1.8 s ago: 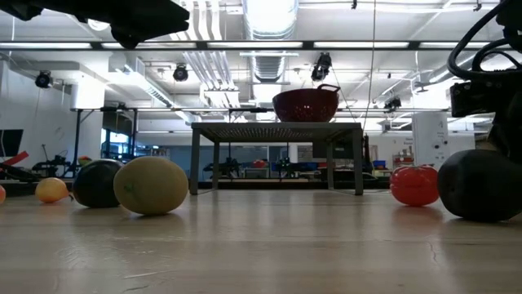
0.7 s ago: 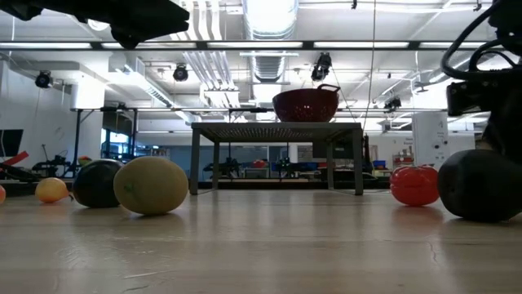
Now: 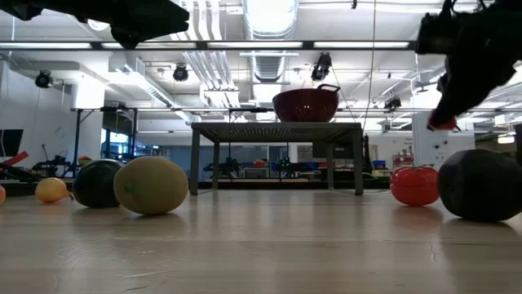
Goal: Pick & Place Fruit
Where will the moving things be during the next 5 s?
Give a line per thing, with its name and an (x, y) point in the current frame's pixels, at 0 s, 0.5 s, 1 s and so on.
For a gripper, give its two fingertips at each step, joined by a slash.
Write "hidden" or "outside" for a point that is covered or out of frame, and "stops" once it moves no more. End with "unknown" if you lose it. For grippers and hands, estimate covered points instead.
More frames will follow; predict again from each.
small red fruit: (442, 120) (430, 100) (426, 99) (423, 99) (408, 90) (357, 52) (324, 57) (309, 71) (308, 78) (309, 81) (312, 87)
robot's right gripper: (431, 124)/(429, 127) (420, 104)/(418, 108) (415, 104)/(413, 107) (414, 104)/(412, 107) (402, 103)/(402, 105) (341, 45)/(343, 49) (309, 56)/(313, 58) (301, 74)/(305, 76) (300, 82)/(305, 84) (301, 84)/(306, 85) (303, 88)/(308, 89)

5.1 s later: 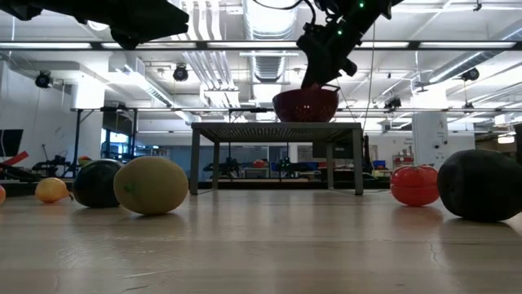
robot's right gripper: (303, 89)/(308, 90) (304, 98)/(309, 99) (307, 104)/(312, 105) (302, 99)/(308, 101) (300, 93)/(305, 96) (297, 112)/(301, 113) (295, 113)/(301, 114) (295, 113)/(302, 114) (293, 108)/(302, 110) (296, 88)/(303, 91) (297, 104)/(304, 106)

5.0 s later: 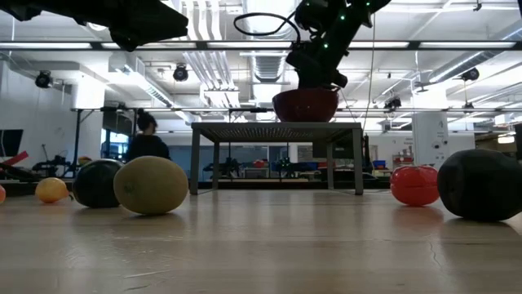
robot's right gripper: (297, 104)/(304, 106) (293, 96)/(302, 98) (308, 80)/(312, 82) (316, 49)/(316, 50) (321, 36)/(321, 36) (321, 34)/(321, 34) (328, 17)/(328, 17) (373, 8)/(373, 8) (414, 29)/(414, 29) (420, 76)/(417, 77) (420, 100)/(415, 103)

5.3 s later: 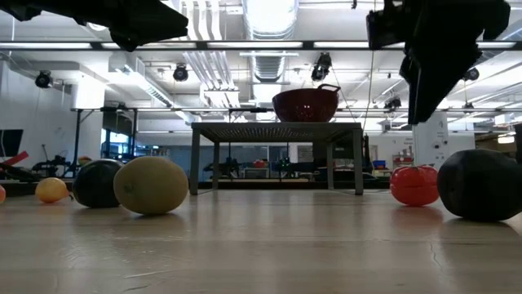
red tomato: (415, 185) (415, 185) (415, 185) (415, 185) (416, 184) (416, 184) (417, 184) (417, 184) (409, 170) (371, 122) (333, 75)
robot's right gripper: (419, 121)/(413, 124) (414, 147)/(408, 150) (412, 166)/(407, 167) (409, 180)/(407, 177) (415, 200)/(411, 193) (415, 200)/(411, 193) (415, 200)/(411, 193) (415, 199)/(411, 193) (406, 182)/(401, 179) (360, 107)/(356, 114) (320, 56)/(320, 66)

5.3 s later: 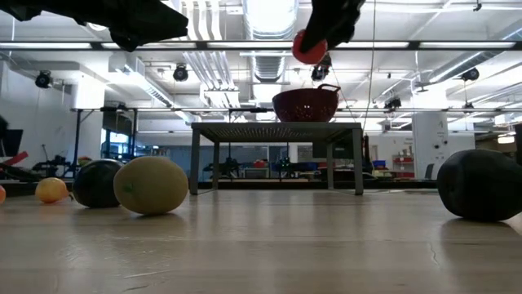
red tomato: (310, 47) (302, 45) (298, 57) (299, 73) (304, 83) hidden hidden hidden hidden hidden hidden
robot's right gripper: (303, 52)/(308, 61) (292, 47)/(301, 56) (291, 57)/(300, 67) (286, 78)/(295, 85) (295, 85)/(305, 92) (303, 99)/(312, 104) (305, 102)/(314, 106) (305, 108)/(314, 112) stops

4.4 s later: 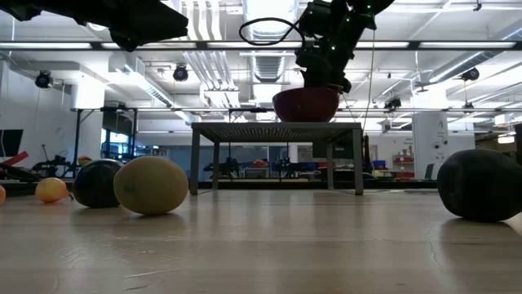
robot's right gripper: (303, 107)/(314, 112) (303, 107)/(314, 112) (303, 106)/(314, 111) (296, 88)/(306, 94) (293, 71)/(301, 78) (301, 58)/(304, 67) (326, 39)/(323, 52) (374, 26)/(362, 47) (439, 67)/(415, 82) (492, 105)/(450, 121) (514, 122)/(460, 141)

